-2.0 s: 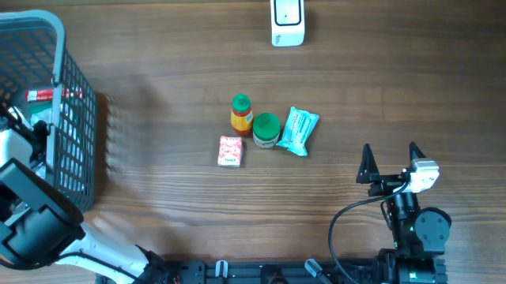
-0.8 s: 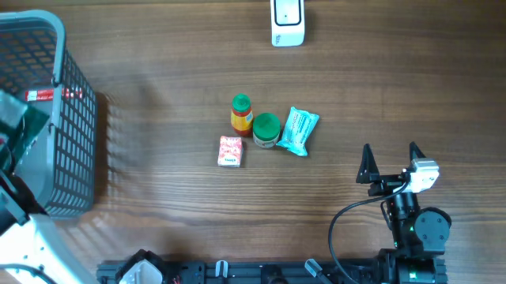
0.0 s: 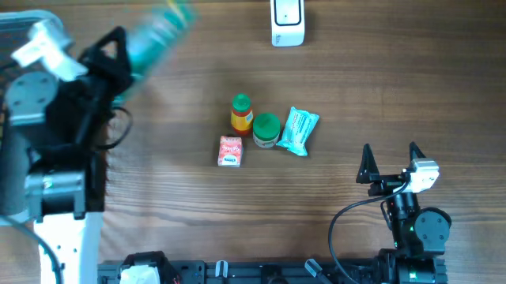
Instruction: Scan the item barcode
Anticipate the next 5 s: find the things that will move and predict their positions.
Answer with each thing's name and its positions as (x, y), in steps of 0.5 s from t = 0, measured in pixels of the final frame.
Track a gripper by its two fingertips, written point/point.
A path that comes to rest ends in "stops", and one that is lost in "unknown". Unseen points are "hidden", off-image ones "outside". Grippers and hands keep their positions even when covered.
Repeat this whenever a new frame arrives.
green 3M glove package: (150, 50) (188, 97) (188, 97) (188, 97) (195, 98) (220, 112) (219, 131) (216, 135) stops
small pink tissue pack: (230, 151) (230, 151) (230, 151) (230, 151) (230, 151) (236, 155) (245, 167) stops
sauce bottle with green cap: (242, 115) (242, 115) (242, 115) (242, 115) (242, 115) (247, 112) (252, 108) stops
robot's left gripper: (123, 33)/(123, 32) (168, 45)/(168, 45) (172, 61)/(210, 67) (178, 84)/(210, 95) (202, 101)/(202, 101) (224, 114)/(224, 114) (224, 130)/(237, 128) (180, 80)/(221, 72) (15, 60)/(54, 22) outside/(8, 69) (30, 100)/(54, 80)

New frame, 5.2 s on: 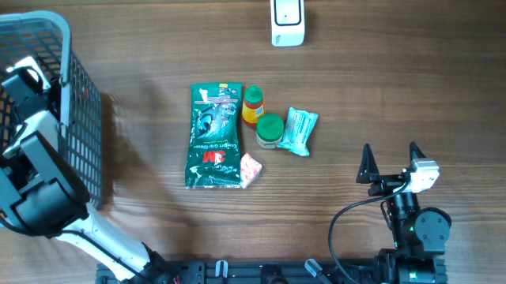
red stick sachet: (61, 94) (61, 94) (63, 104) (65, 118) (66, 121) (66, 121) (66, 123) stops
robot's left gripper: (46, 90)/(60, 83) (56, 92)/(61, 90) (59, 98)/(59, 98) (47, 115)/(48, 114) (43, 137)/(54, 101) (46, 140)/(56, 106) (38, 135)/(55, 120) (21, 133)/(55, 114) (30, 148)/(55, 119) (38, 141)/(47, 127) (38, 132)/(38, 132)

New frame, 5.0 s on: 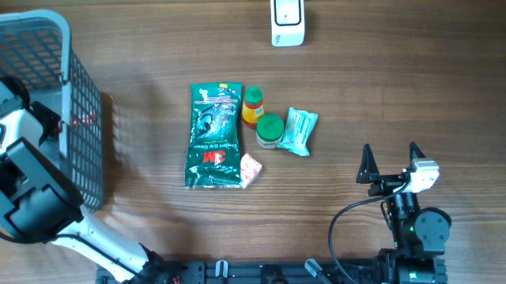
red stick sachet: (69, 124) (60, 129) (58, 130) (60, 130) (61, 134) (28, 102) (57, 67) (162, 88) (267, 108) (329, 124) (326, 133)
robot's left gripper: (38, 132)/(38, 132) (27, 128)/(32, 123) (41, 141)/(62, 110) (47, 136)/(61, 117) (51, 128)/(51, 128) outside (42, 41)/(42, 41) (206, 39)/(206, 39) (312, 74)/(312, 74) (330, 122)/(331, 122) (317, 122)/(317, 122)

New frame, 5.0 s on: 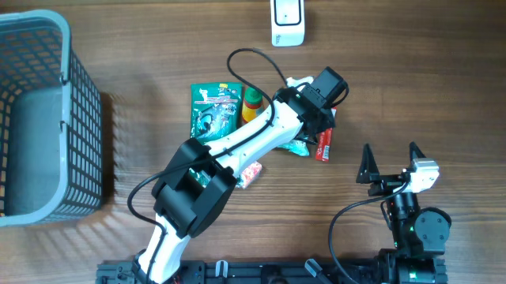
robot's left gripper: (317, 122)/(317, 122) (308, 103)/(345, 94) outside/(348, 0) outside outside outside/(21, 82) outside/(55, 112) outside/(70, 145) outside/(77, 139) (6, 135)/(87, 130) (6, 135)/(87, 130)
robot's right gripper: (368, 146)/(410, 144) (368, 146)/(410, 144) (368, 146)/(410, 144) (369, 145)/(411, 144) (373, 142)/(390, 148) (345, 159)/(346, 162) (333, 163)/(340, 174) (343, 107)/(372, 124) (332, 114)/(353, 125) (323, 122)/(346, 128) (324, 119)/(342, 124)

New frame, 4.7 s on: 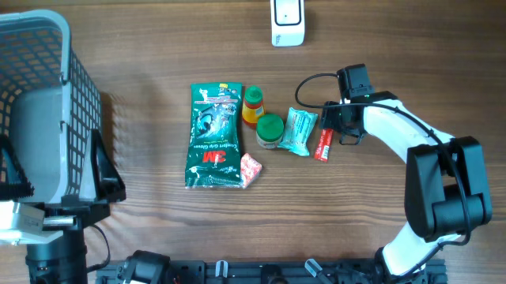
red stick sachet: (326, 134) (326, 134) (326, 134) (328, 129) (327, 129) (330, 139) (338, 177) (342, 175) (346, 192) stops
robot's left gripper: (6, 135)/(87, 130) (6, 135)/(87, 130) (6, 135)/(87, 130) (6, 135)/(87, 130) (6, 135)/(87, 130) (16, 132)/(96, 132) (9, 132)/(90, 132) (9, 133)/(90, 134) outside/(51, 216) outside/(53, 220) outside/(40, 223)
robot's right gripper: (325, 120)/(347, 126) (323, 120)/(340, 124) (326, 123)/(342, 129) (331, 116)/(338, 119) (322, 115)/(336, 119) (331, 122)/(331, 122) (354, 172)/(354, 172) (372, 178)/(372, 178) (371, 194)/(371, 195) stops

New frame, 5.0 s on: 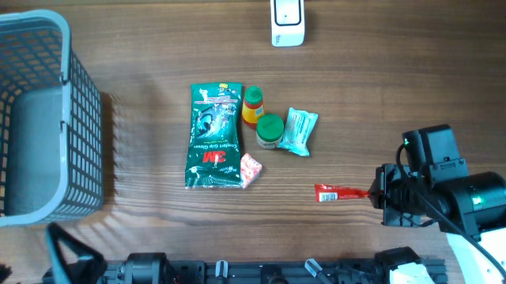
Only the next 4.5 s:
red stick sachet: (346, 192) (346, 170) (346, 147) (341, 117) (316, 54) (294, 24) hidden (296, 1) (290, 1) (285, 2)
robot's left gripper: outside/(40, 223) (91, 151)/(152, 157) (132, 153)/(179, 161) (147, 180)/(189, 186) (151, 192)/(191, 197) stops
robot's right gripper: (371, 194)/(371, 194) (376, 186)/(376, 186) (370, 165)/(370, 165) (369, 101)/(369, 101) (332, 37)/(332, 37) (306, 0)/(306, 0) outside outside outside outside

